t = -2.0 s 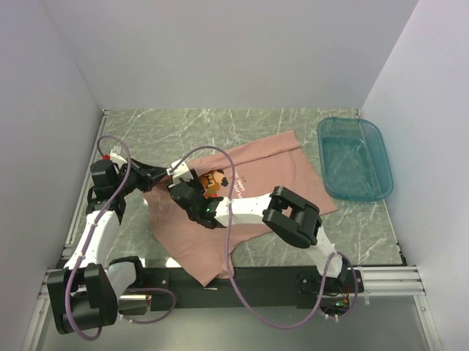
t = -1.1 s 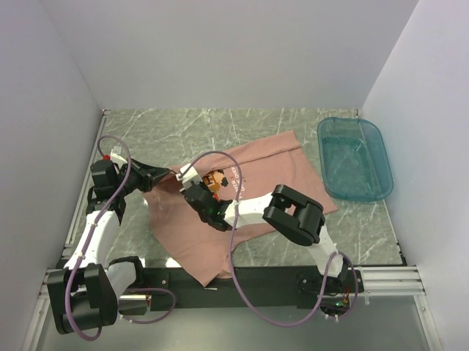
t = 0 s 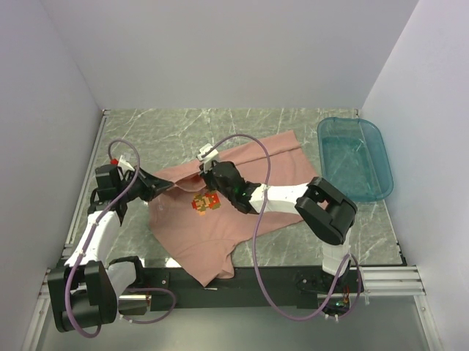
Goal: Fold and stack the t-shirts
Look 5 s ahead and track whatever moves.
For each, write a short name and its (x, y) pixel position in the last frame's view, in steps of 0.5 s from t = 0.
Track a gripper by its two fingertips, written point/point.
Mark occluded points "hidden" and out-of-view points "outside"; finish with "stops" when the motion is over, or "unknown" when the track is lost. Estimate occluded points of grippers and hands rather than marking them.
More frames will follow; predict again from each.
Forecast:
robot's left gripper: (172, 183)/(172, 183) (176, 192)/(176, 192) (181, 198)/(181, 198) (178, 207)/(183, 200) (170, 192)/(178, 184) (176, 204)/(182, 196) (187, 217)/(193, 211) stops
robot's right gripper: (203, 172)/(203, 172) (204, 176)/(204, 176) (211, 184)/(211, 184) (216, 192)/(221, 187) (234, 185)/(241, 174) (235, 196)/(241, 188) stops

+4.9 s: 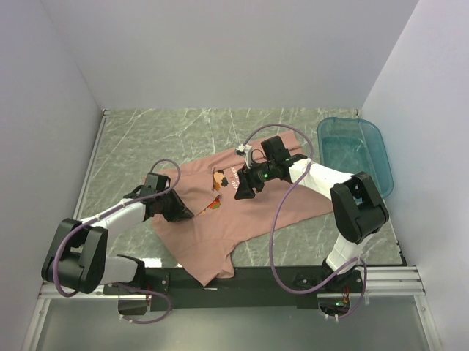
robot's left gripper: (191, 216)/(193, 215) (190, 217)/(192, 215) (191, 214)/(192, 213) (191, 211)/(191, 211) (190, 216)/(190, 216) (185, 217)/(185, 217) (162, 203)/(171, 191) (145, 179)/(149, 171) (142, 185)/(147, 178) (143, 181)/(146, 175) (144, 177)/(144, 177)
robot's right gripper: (235, 198)/(240, 190) (235, 198)/(239, 190) (235, 198)/(239, 190) (235, 197)/(240, 190) (235, 197)/(240, 190) (236, 198)/(240, 191) (239, 196)/(243, 188) (242, 192)/(246, 183) stops

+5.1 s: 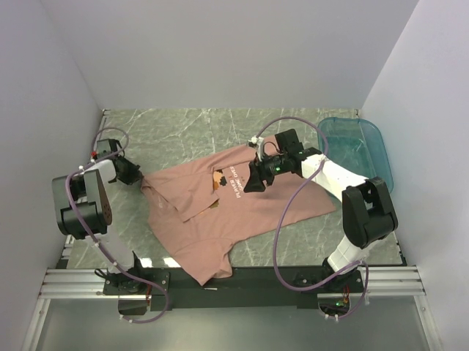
pink printed t-shirt: (233, 200) (222, 196) (212, 192) (207, 190) (207, 190) (215, 184) (224, 178) stops
robot's left gripper: (142, 176)/(142, 176) (133, 156)/(133, 156) (124, 151)/(130, 143) (112, 144)/(120, 131) (126, 162)/(136, 151) (127, 168)/(138, 158) (136, 171)/(147, 161) (162, 177)/(170, 173) (165, 181)/(172, 176) (174, 181)/(180, 176) (177, 181)/(180, 178)
robot's right gripper: (244, 190)/(249, 182) (252, 185)/(258, 178) (263, 143)/(273, 142) (279, 142)/(290, 144) (279, 147)/(285, 149) (288, 140)/(288, 140) (293, 125)/(303, 125) (271, 138)/(280, 133) (209, 170)/(215, 167) (209, 173)/(215, 170) (216, 167)/(222, 165)

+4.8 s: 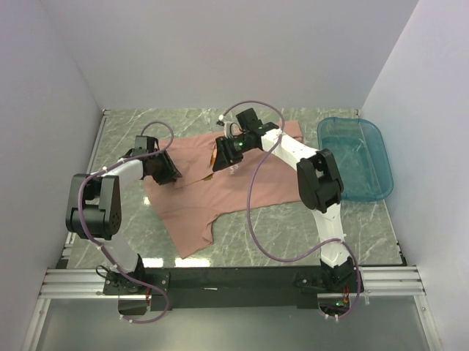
robot's left gripper: (174, 180)/(181, 175) (179, 181)/(180, 180) (181, 181)/(182, 180) (170, 185)/(178, 179) (166, 185)/(174, 180) (165, 186)/(174, 181) (165, 186)/(174, 181) (166, 186)/(174, 181) (171, 190)/(178, 186) (177, 188)/(183, 184) (179, 186)/(185, 183)
robot's right gripper: (213, 170)/(219, 169) (218, 166)/(223, 165) (220, 164)/(226, 163) (214, 162)/(220, 160) (209, 170)/(215, 169) (207, 171)/(214, 170) (208, 173)/(212, 172) (211, 172)/(211, 172) (212, 169)/(213, 168) stops

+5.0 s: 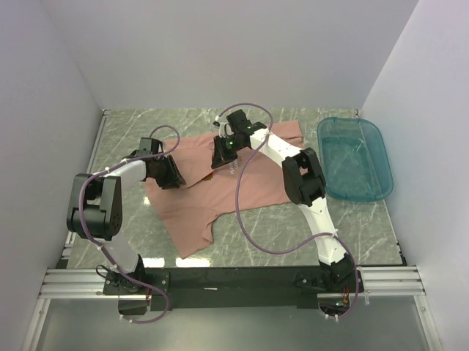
robot's left gripper: (179, 186)/(185, 182) (184, 185)/(187, 183) (187, 183)/(188, 182) (184, 182)/(187, 180) (175, 182)/(182, 177) (155, 172)/(171, 162) (141, 166)/(162, 163) (120, 174)/(142, 166) (126, 179)/(145, 170) (177, 230)/(183, 222) (179, 257)/(187, 250)
robot's right gripper: (213, 168)/(213, 168) (212, 168)/(213, 168) (213, 167)/(214, 167) (215, 166)/(216, 165) (217, 166)/(219, 166) (241, 157)/(246, 150) (245, 232)/(235, 210) (202, 253)/(191, 240) (203, 254)/(195, 241) (258, 197)/(260, 181) (259, 194)/(262, 179)

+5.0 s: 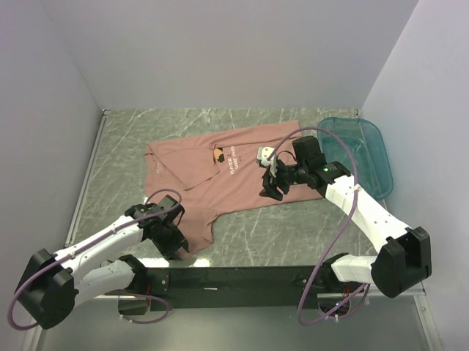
pink printed t-shirt: (226, 177) (226, 177) (226, 177) (226, 176) (226, 176) (226, 175) (226, 175) (226, 174) (226, 172) (225, 168) (224, 164)
robot's left gripper: (179, 258)/(187, 251) (180, 258)/(187, 253) (180, 261)/(184, 258) (182, 251)/(182, 251) (181, 239)/(181, 239) (178, 237)/(178, 237) (177, 236)/(177, 236) (174, 228)/(174, 228) (170, 207)/(170, 207) (165, 194)/(165, 194) (166, 181)/(166, 181)
robot's right gripper: (259, 194)/(262, 179) (260, 194)/(263, 179) (261, 193)/(265, 178) (271, 197)/(273, 182) (311, 206)/(312, 191) (316, 200)/(315, 187) (317, 198)/(317, 191) (311, 190)/(311, 189) (310, 178)/(310, 178) (314, 171)/(314, 170) (311, 157)/(311, 157)

